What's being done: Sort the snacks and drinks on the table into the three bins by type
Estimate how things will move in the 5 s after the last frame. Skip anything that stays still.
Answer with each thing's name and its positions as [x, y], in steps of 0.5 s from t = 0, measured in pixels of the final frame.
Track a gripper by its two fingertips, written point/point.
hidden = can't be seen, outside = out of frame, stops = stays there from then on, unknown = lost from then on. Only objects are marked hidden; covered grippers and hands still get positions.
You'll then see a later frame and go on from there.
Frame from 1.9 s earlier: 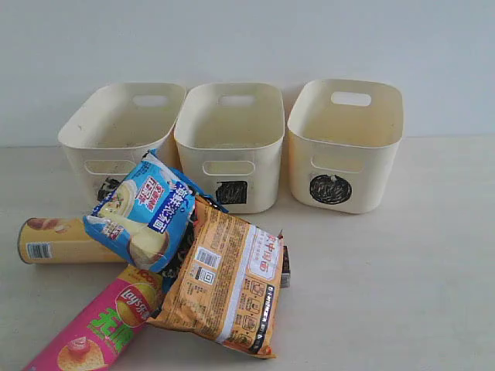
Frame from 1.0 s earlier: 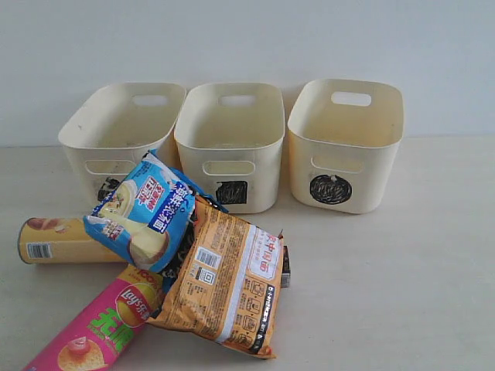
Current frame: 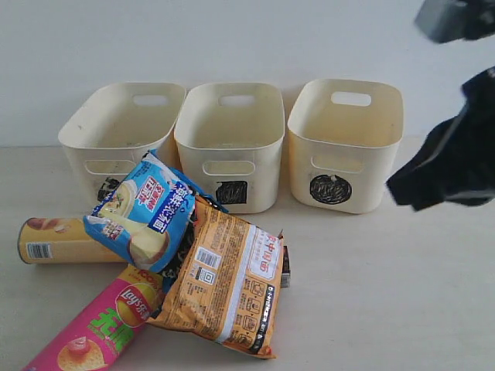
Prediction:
orange noodle packet: [220, 278] [220, 278] [220, 278] [220, 278] [222, 276] [225, 264] [251, 215] [334, 146] [377, 71] [365, 81] [337, 129]
robot's right gripper: [391, 193]/[391, 193] [235, 335]/[269, 284] [193, 345]/[250, 272] [189, 360]/[245, 281] [192, 334]/[245, 265] [217, 309]/[244, 278] [215, 222]/[245, 204] [311, 135]/[343, 132] [387, 35]/[414, 40] [360, 68]/[383, 70] [339, 94]/[367, 95]

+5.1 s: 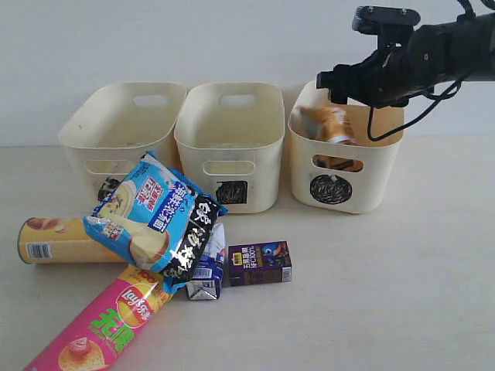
blue noodle packet: [153, 220] [153, 220] [153, 220] [153, 220] [153, 220] [153, 220] [153, 220] [154, 219] [155, 217] [158, 217] [183, 216]
yellow Lay's chip can: [101, 240] [101, 240] [101, 240] [101, 240] [101, 240] [101, 240] [101, 240] [101, 240] [94, 240] [82, 243] [74, 253]
robot's right gripper: [332, 95]/[371, 98] [346, 77]/[370, 79] [358, 50]/[358, 50] [301, 138]/[302, 138] [201, 216]/[202, 216] [116, 267]/[117, 266] [55, 306]/[109, 243] [112, 254]/[156, 204] [135, 241]/[167, 211] [129, 201]/[144, 193] [164, 231]/[180, 219]

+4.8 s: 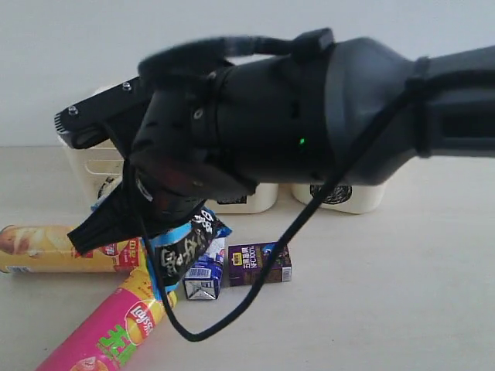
blue noodle packet: [162, 220] [215, 212] [278, 131] [340, 50] [348, 62] [341, 98] [336, 126] stops
yellow Lay's chip can: [77, 249] [68, 258] [68, 256] stops
robot's right gripper: [146, 216]/[161, 206] [195, 197]/[210, 185] [327, 96]/[342, 90] [345, 7]/[359, 3] [337, 66]/[348, 60] [313, 94]/[353, 70] [341, 68]/[348, 65] [424, 130]/[425, 130] outside outside outside

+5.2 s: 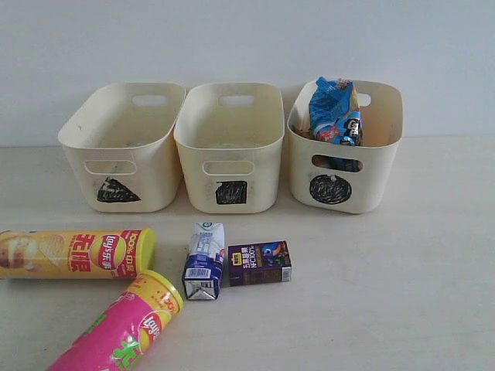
pink Lay's chip can: [109, 340] [109, 340] [109, 340] [109, 340] [109, 340] [109, 340] [109, 340] [115, 340] [105, 237] [74, 46] [91, 43]
robot's left gripper: outside outside outside outside [37, 292]/[39, 297] [86, 298]/[134, 349] [89, 285]/[145, 327] [94, 344]/[132, 368] [104, 211]/[145, 231] [47, 1]/[102, 14] [72, 33]/[116, 37]

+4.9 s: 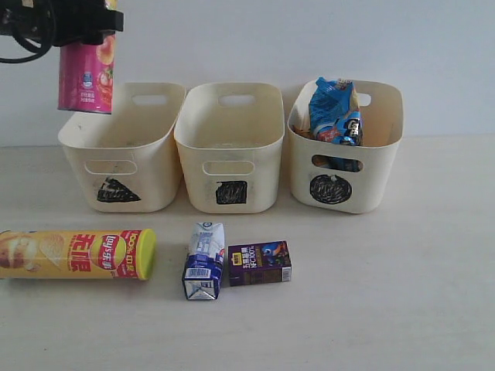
pink Lay's chip can: [88, 37] [104, 67] [131, 133] [130, 153] [132, 153] [139, 153] stops
yellow Lay's chip can: [69, 254] [69, 254] [69, 254] [69, 254] [69, 254] [69, 254] [69, 254] [69, 254] [69, 254] [69, 255] [64, 267]
robot's left gripper: [66, 21]/[112, 26] [85, 60]/[126, 64] [67, 38]/[123, 42] [32, 45]/[36, 45] [25, 61]/[29, 62] [8, 166]/[10, 169] [8, 242]/[7, 249] [57, 200]/[54, 274] [93, 198]/[83, 265] [106, 227]/[94, 286] [102, 245]/[94, 289]

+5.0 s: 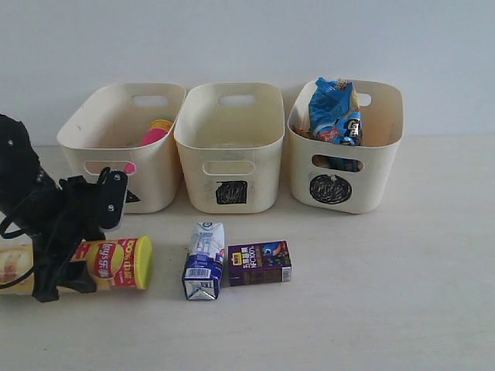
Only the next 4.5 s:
yellow Lay's chip can: [64, 267] [62, 206] [61, 122] [70, 27] [102, 80] [106, 107] [116, 130] [121, 138] stops
robot's left gripper: [102, 245]/[94, 289] [71, 199]/[88, 238] [48, 89]/[95, 102] outside [82, 56]/[124, 60] [87, 58]/[134, 62] [86, 16]/[90, 16] [19, 38]/[22, 37] outside outside

